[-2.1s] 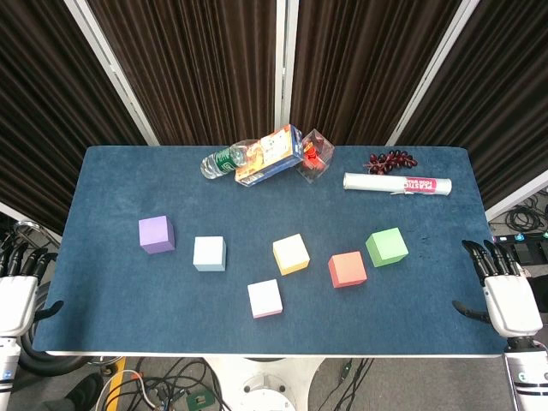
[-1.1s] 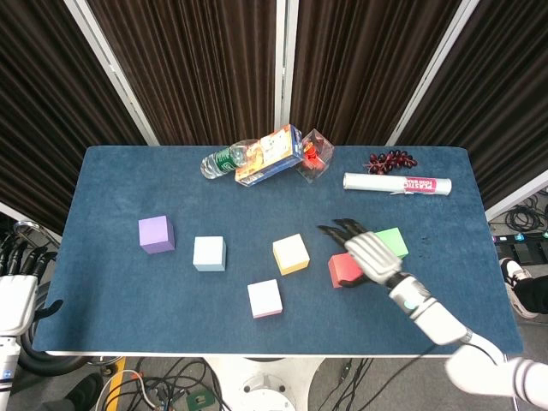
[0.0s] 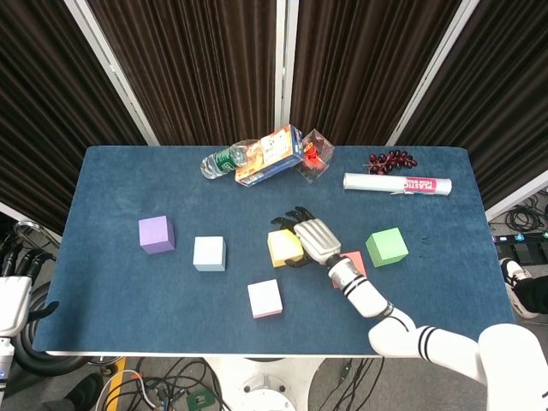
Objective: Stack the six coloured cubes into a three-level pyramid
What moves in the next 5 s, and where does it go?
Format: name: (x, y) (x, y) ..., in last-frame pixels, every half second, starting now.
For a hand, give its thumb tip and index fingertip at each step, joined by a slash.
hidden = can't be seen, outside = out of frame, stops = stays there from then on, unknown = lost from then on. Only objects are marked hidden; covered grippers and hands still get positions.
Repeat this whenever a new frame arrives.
yellow cube: (285, 247) (274, 246) stops
red cube: (347, 270) (347, 270) (347, 270) (347, 270) (347, 270) (347, 270) (347, 270) (347, 270) (342, 262) (320, 250) (306, 244)
right robot hand: (285, 261)/(271, 222) (272, 259)/(262, 218) (269, 256)/(261, 211) (276, 258)/(270, 209) (278, 262)/(271, 213) (301, 256)/(290, 203) (360, 295)/(341, 238) (360, 287)/(342, 243) (350, 278)/(340, 242) (326, 265)/(319, 231) (311, 259)/(305, 225)

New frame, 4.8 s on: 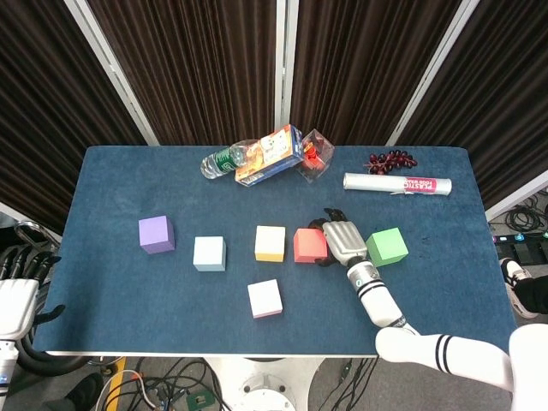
red cube: (310, 245) (301, 242) (297, 244) stops
left robot hand: (65, 307)/(61, 258) (64, 307)/(60, 258) (63, 307)/(59, 258) (63, 307)/(58, 258) (63, 307)/(58, 258) (63, 307)/(58, 258) (65, 304)/(62, 255) (96, 285)/(102, 237) (152, 275)/(167, 229) (180, 273)/(199, 229) (198, 269)/(215, 228)
right robot hand: (315, 260)/(308, 226) (306, 257)/(301, 223) (301, 259)/(295, 224) (299, 259)/(293, 224) (298, 260)/(293, 225) (297, 261)/(290, 223) (300, 261)/(293, 216) (349, 245)/(347, 190) (392, 239)/(397, 181) (401, 240)/(409, 182) (404, 241)/(413, 184)

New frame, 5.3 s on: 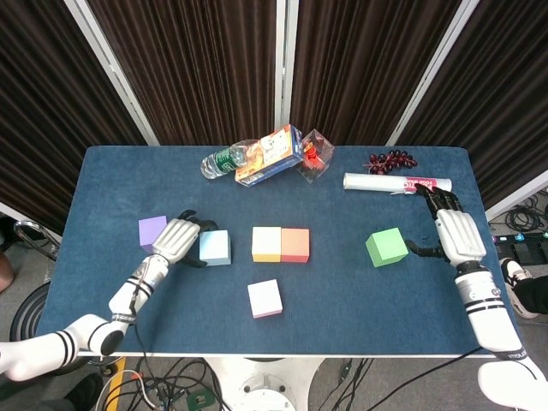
light blue cube: (215, 247) (227, 242) (236, 242) (240, 242) stops
left robot hand: (206, 264)/(218, 227) (218, 257)/(231, 221) (226, 256)/(241, 221) (230, 256)/(245, 221) (232, 255)/(248, 221) (232, 255)/(249, 220) (230, 256)/(250, 219) (226, 260)/(248, 220) (217, 253)/(241, 218) (218, 244)/(243, 207) (222, 240)/(250, 202)
right robot hand: (406, 241)/(415, 184) (410, 240)/(421, 183) (412, 240)/(424, 183) (414, 240)/(426, 183) (416, 240)/(428, 183) (416, 240)/(429, 183) (418, 239)/(431, 182) stops

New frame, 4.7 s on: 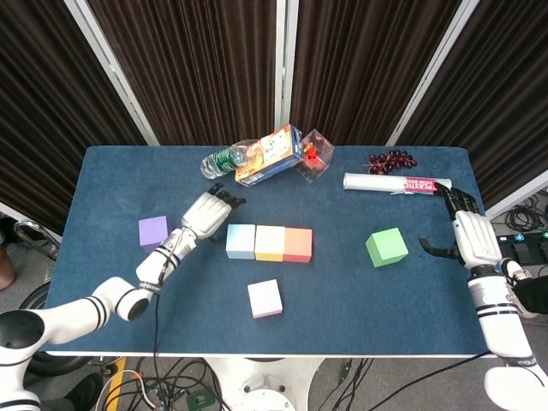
purple cube: (157, 235) (157, 235) (157, 235) (157, 235) (157, 235) (159, 233) (171, 228) (194, 224) (234, 227) (252, 230) (261, 232)
left robot hand: (219, 240)/(246, 201) (224, 240)/(253, 202) (206, 242)/(227, 198) (154, 244)/(158, 198) (149, 250)/(148, 203) (156, 248)/(153, 208) (167, 243)/(166, 209) (189, 239)/(191, 205) (228, 242)/(236, 207) (246, 245)/(253, 209) (255, 247)/(262, 211)
right robot hand: (420, 239)/(434, 182) (421, 238)/(436, 182) (421, 239)/(436, 183) (418, 242)/(431, 186) (418, 240)/(431, 183) (416, 245)/(428, 189) (420, 246)/(434, 191) (423, 242)/(438, 186) (428, 239)/(446, 183) (432, 239)/(450, 183) (433, 240)/(451, 183)

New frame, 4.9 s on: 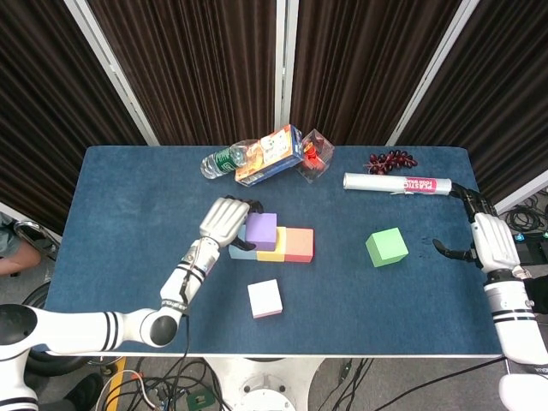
pale pink cube: (265, 299) (265, 299) (265, 299) (265, 299) (265, 299) (265, 299) (265, 299) (265, 299) (265, 299) (267, 299) (306, 279)
left robot hand: (255, 247)/(263, 211) (253, 247)/(261, 211) (252, 247)/(259, 212) (252, 248)/(261, 209) (251, 248)/(262, 207) (243, 249)/(257, 201) (174, 237)/(174, 185) (125, 241)/(115, 187) (111, 248)/(98, 195) (105, 248)/(90, 195) (101, 247)/(86, 193)
right robot hand: (433, 240)/(451, 183) (432, 240)/(450, 183) (431, 240)/(449, 183) (431, 240)/(449, 183) (431, 240)/(449, 183) (433, 240)/(451, 183) (393, 285)/(388, 227) (341, 317)/(317, 263) (298, 323)/(270, 272) (280, 319)/(257, 274) (314, 298)/(301, 254)

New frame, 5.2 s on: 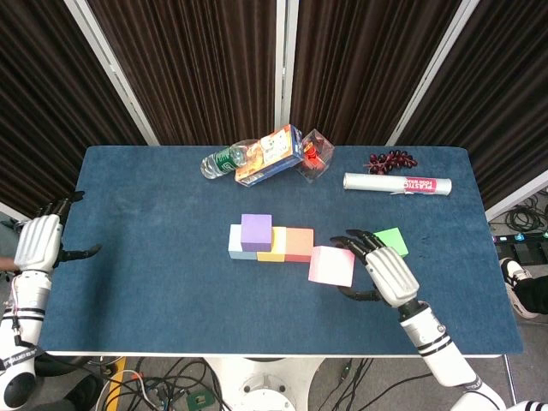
pale pink cube: (331, 266) (319, 239) (301, 232) (293, 233) (290, 234) stops
left robot hand: (101, 246)/(85, 193) (101, 250)/(86, 196) (97, 253)/(81, 199) (96, 254)/(80, 200) (95, 254)/(79, 200) (95, 254)/(79, 201) (96, 254)/(79, 201) (97, 258)/(82, 204) (100, 265)/(89, 212) stops
right robot hand: (338, 287)/(330, 239) (325, 258)/(315, 211) (306, 248)/(295, 199) (299, 249)/(286, 201) (296, 249)/(283, 201) (295, 249)/(281, 201) (293, 249)/(279, 201) (292, 248)/(278, 200) (293, 248)/(279, 200) (296, 250)/(282, 201) (295, 252)/(282, 202)

